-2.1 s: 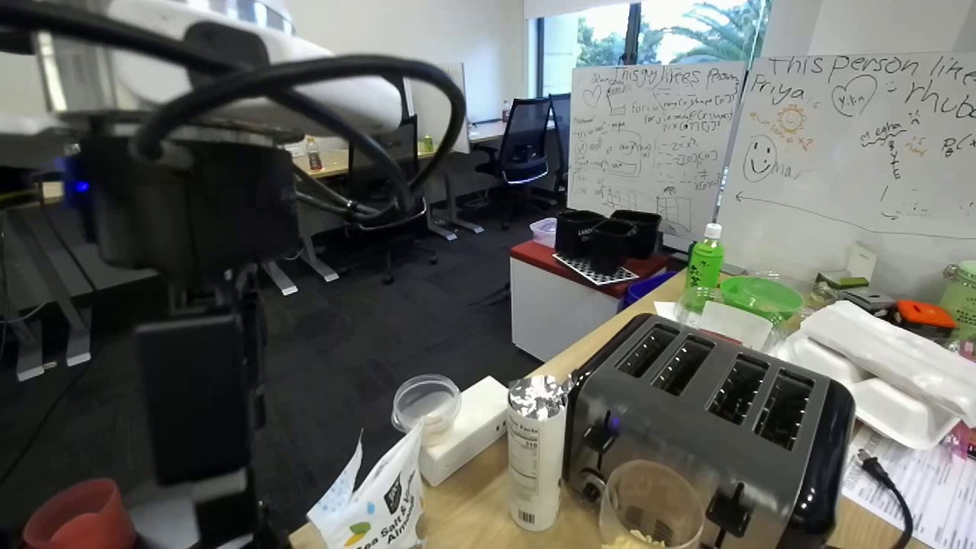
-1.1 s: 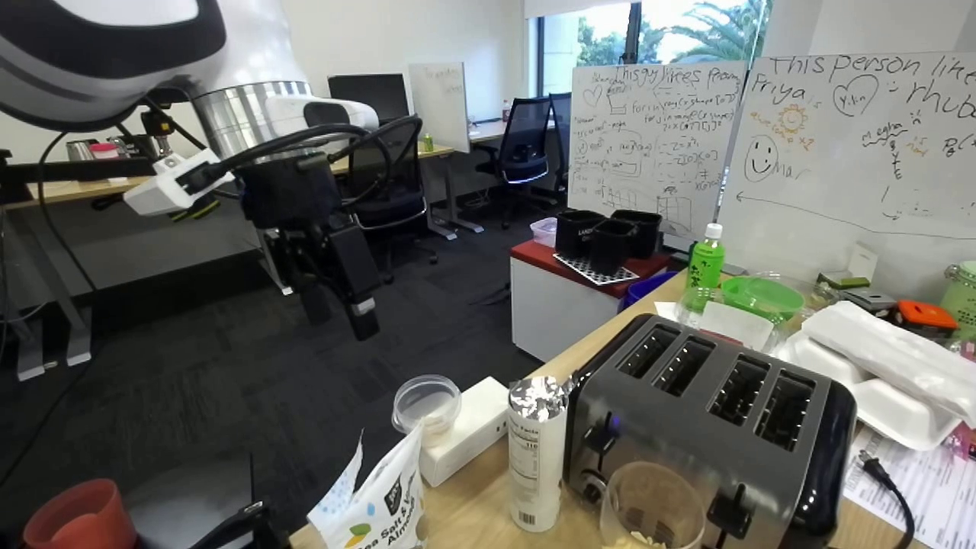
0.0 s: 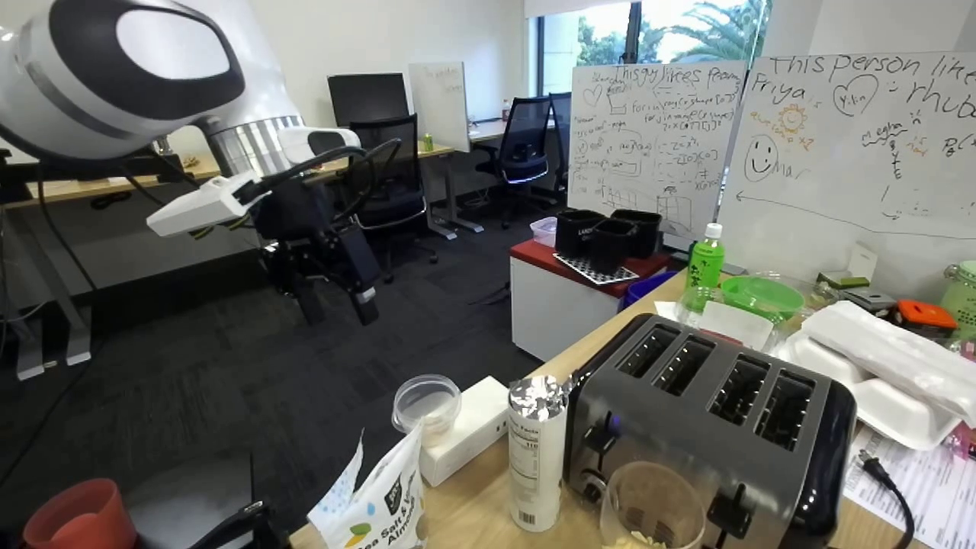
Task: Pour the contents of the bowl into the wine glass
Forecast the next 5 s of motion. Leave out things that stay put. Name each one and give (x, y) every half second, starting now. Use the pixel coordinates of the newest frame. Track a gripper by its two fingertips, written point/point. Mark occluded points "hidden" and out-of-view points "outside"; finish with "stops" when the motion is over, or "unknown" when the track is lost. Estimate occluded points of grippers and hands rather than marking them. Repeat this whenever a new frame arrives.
clear plastic bowl: (427, 407) (427, 407) (427, 407) (427, 407) (427, 407) (427, 410) (438, 394) (443, 353) (446, 285) (460, 258) (470, 256)
black robot gripper: (369, 320)/(316, 320) (377, 344)/(326, 341) (394, 364)/(346, 357) (414, 382)/(369, 372) (423, 394)/(383, 383) (423, 405)/(404, 397) (426, 392)/(418, 388) (431, 353)/(423, 348) (436, 283)/(428, 280) (447, 255)/(440, 252) (456, 253)/(448, 250)

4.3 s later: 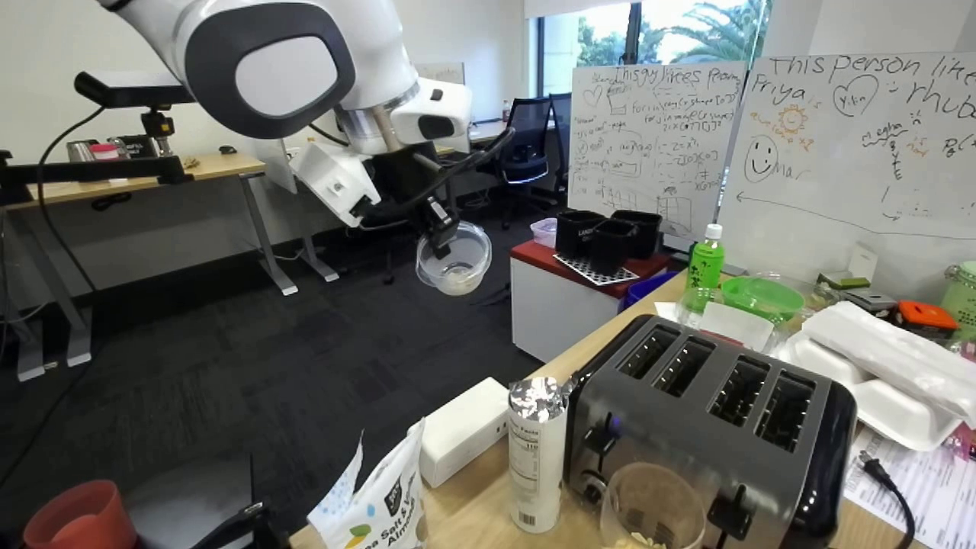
clear plastic bowl: (454, 259) (470, 256) (470, 256) (504, 262) (538, 268) (570, 272) (597, 274) (628, 283) (656, 316) (660, 335) (661, 345)
black robot gripper: (442, 256)/(435, 253) (456, 253)/(448, 250) (456, 253)/(448, 250) (491, 256)/(483, 253) (526, 259)/(518, 256) (561, 261)/(553, 259) (596, 264)/(587, 262) (634, 271)/(625, 270) (672, 306)/(662, 304) (679, 328)/(669, 325) (680, 340)/(671, 337)

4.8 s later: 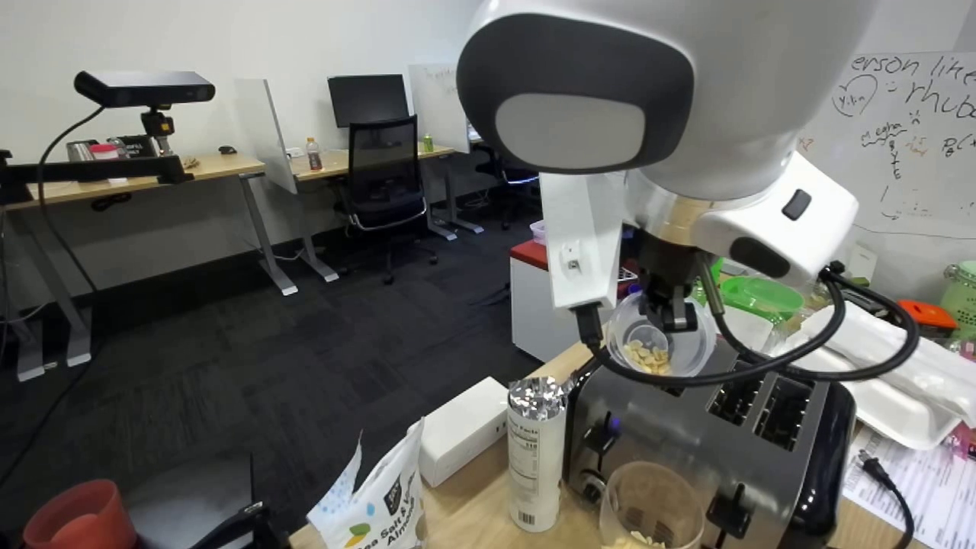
clear plastic bowl: (660, 335) (663, 358) (665, 381) (662, 387) (659, 387) (657, 368) (656, 368) (651, 371) (651, 369) (653, 371) (657, 380)
black robot gripper: (679, 328)/(669, 325) (683, 358)/(674, 354) (687, 388)/(680, 383) (687, 399)/(680, 393) (686, 403)/(680, 396) (683, 384)/(679, 378) (682, 385)/(677, 379) (677, 387)/(674, 381) stops

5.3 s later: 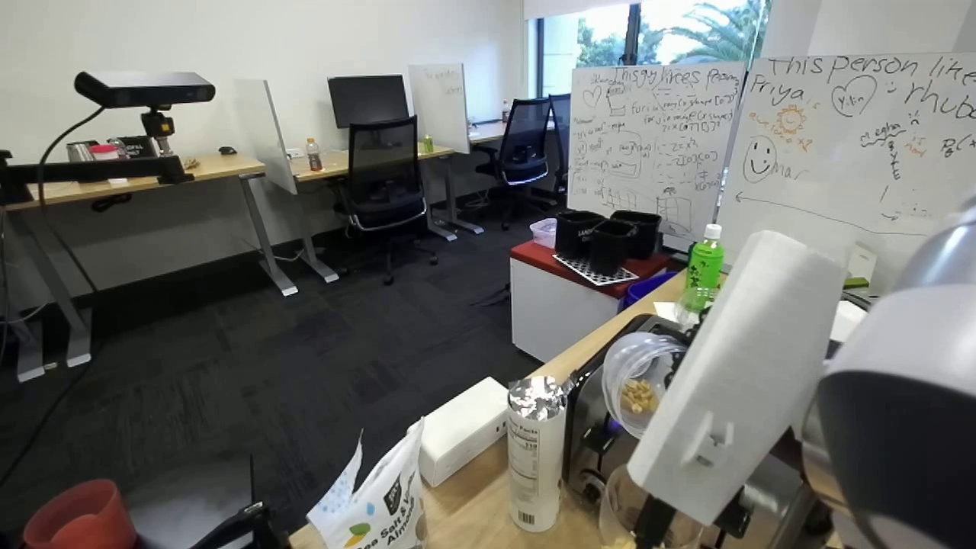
clear plastic bowl: (659, 386) (657, 393) (655, 399) (651, 409) stops
black robot gripper: (679, 396)/(680, 389) (676, 399)/(680, 389) (673, 402)/(680, 389) (669, 411)/(678, 396) stops

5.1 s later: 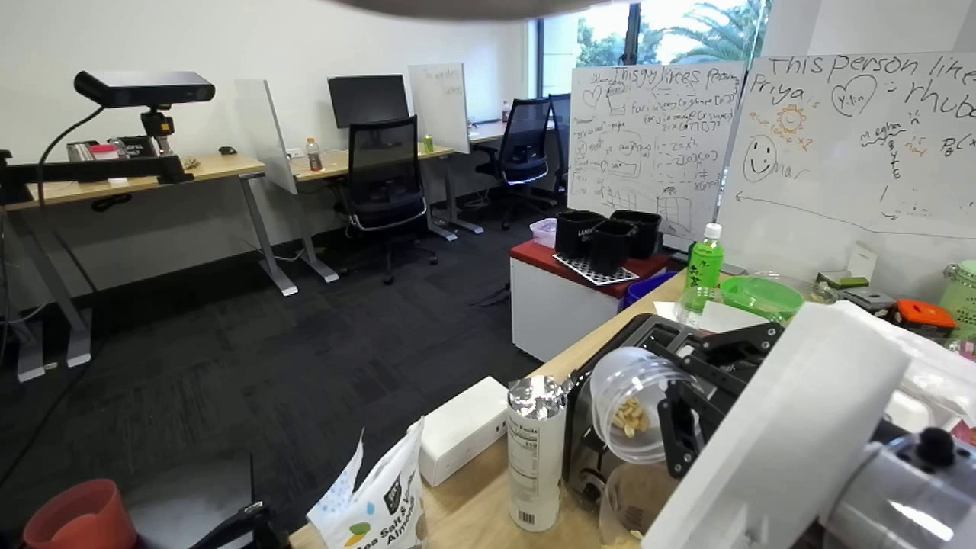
clear plastic bowl: (647, 406) (648, 404) hidden (708, 431) (708, 451) (701, 459) (697, 463) (695, 465) hidden hidden hidden
black robot gripper: (665, 409)/(674, 393) (666, 410)/(675, 395) (685, 419)/(694, 404) (724, 445)/(733, 430) (735, 471)/(746, 456) (727, 474)/(739, 459) (724, 477)/(736, 462) (723, 480)/(735, 466) (723, 482)/(735, 468) stops

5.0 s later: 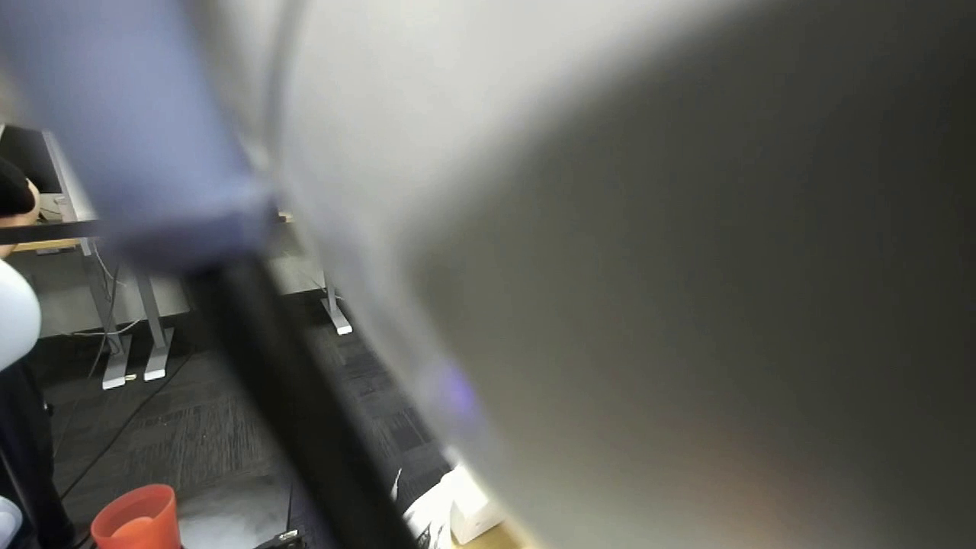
clear plastic bowl: hidden hidden hidden (689, 450) (657, 447) (613, 467) (583, 471) (555, 468) (535, 476) (513, 498) (491, 520)
black robot gripper: (726, 488)/(738, 474) (726, 488)/(738, 474) (725, 478)/(736, 463) (723, 465)/(733, 450) (685, 454)/(694, 439) (642, 462)/(647, 448) (613, 453)/(617, 440) (584, 445)/(588, 433) (561, 451)/(566, 439) (535, 469)/(539, 456) (509, 486)/(512, 474)

